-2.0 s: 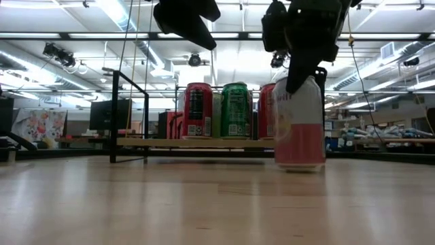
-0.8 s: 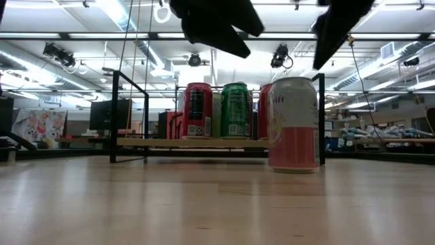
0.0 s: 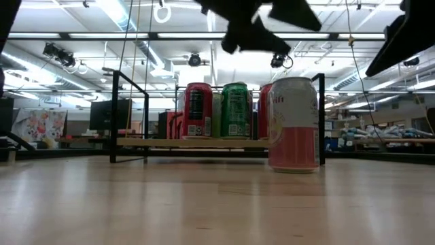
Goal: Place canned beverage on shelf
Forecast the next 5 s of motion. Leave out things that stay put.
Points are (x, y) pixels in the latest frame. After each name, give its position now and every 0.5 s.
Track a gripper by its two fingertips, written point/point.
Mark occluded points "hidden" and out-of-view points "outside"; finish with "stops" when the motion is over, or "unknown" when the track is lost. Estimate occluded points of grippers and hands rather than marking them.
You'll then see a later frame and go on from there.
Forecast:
white and pink beverage can: (294, 125) (294, 125) (294, 125) (294, 125) (249, 65) (188, 45) (168, 62) (167, 87) (167, 108) (171, 116) (171, 115)
robot's left gripper: (290, 48)/(319, 27) (303, 76)/(330, 53) (295, 95)/(322, 82) (297, 101)/(317, 91) (263, 51)/(273, 30) (198, 32)/(196, 17) (186, 49)/(185, 40) (180, 75)/(181, 67) (180, 93)/(180, 86) (183, 104)/(183, 98) (182, 107)/(184, 100)
robot's right gripper: (375, 71)/(367, 76) (375, 73)/(369, 82) (375, 71)/(368, 81) (374, 70)/(367, 80) (376, 68)/(368, 79) (379, 62)/(368, 76) (380, 59)/(368, 74) (377, 60)/(366, 73) (361, 65)/(356, 75) stops

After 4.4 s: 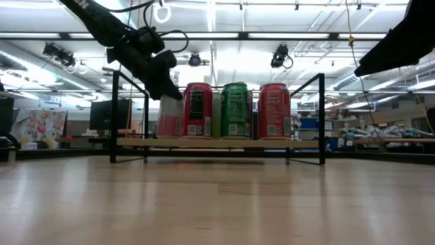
robot's left gripper: (182, 104)/(183, 98) (182, 106)/(184, 99) (185, 100)/(187, 95) (177, 84)/(184, 77) (171, 94)/(185, 87) (173, 98)/(185, 93) (177, 86)/(188, 82) (172, 94)/(183, 92) (170, 101)/(181, 98) (173, 101)/(179, 97) (179, 98)/(173, 99)
robot's right gripper: (360, 66)/(355, 76) (360, 67)/(355, 76) (361, 67)/(356, 77) (363, 69)/(357, 78) (368, 71)/(358, 79) (369, 67)/(359, 76) (369, 67)/(359, 76) (372, 64)/(360, 74) stops

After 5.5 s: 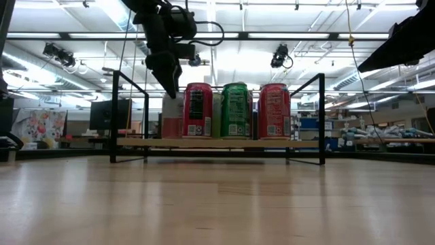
robot's left gripper: (179, 99)/(175, 99) (178, 99)/(177, 97) (171, 99)/(183, 96) (163, 99)/(182, 97) (163, 101)/(181, 98) (170, 101)/(177, 99) (179, 99)/(172, 101) (177, 100)/(172, 100) (174, 101)/(170, 100) (174, 92)/(169, 92) (175, 87)/(171, 87)
robot's right gripper: (372, 61)/(359, 72) (372, 60)/(359, 72) (372, 59)/(359, 71) (372, 56)/(358, 69) (372, 53)/(357, 67) (372, 53)/(357, 67) (372, 53)/(356, 67) (371, 53)/(356, 66) stops

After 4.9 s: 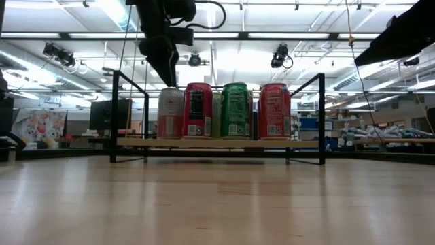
robot's left gripper: (175, 87)/(171, 87) (176, 91)/(172, 92) (173, 91)/(170, 94) (178, 68)/(178, 66) (199, 24)/(193, 16) (175, 12)/outside (159, 20)/(155, 9) (147, 31)/(141, 20) (129, 33)/(123, 22) (112, 32)/(105, 22) (103, 22)/(88, 9)
robot's right gripper: (371, 50)/(356, 65) (371, 49)/(356, 65) (371, 49)/(356, 65) (368, 44)/(358, 57) (339, 39)/(334, 51) (328, 19)/(316, 41) (331, 21)/(322, 41) (342, 23)/(332, 43) (349, 33)/(340, 52) (344, 39)/(341, 57) (338, 61)/(340, 81)

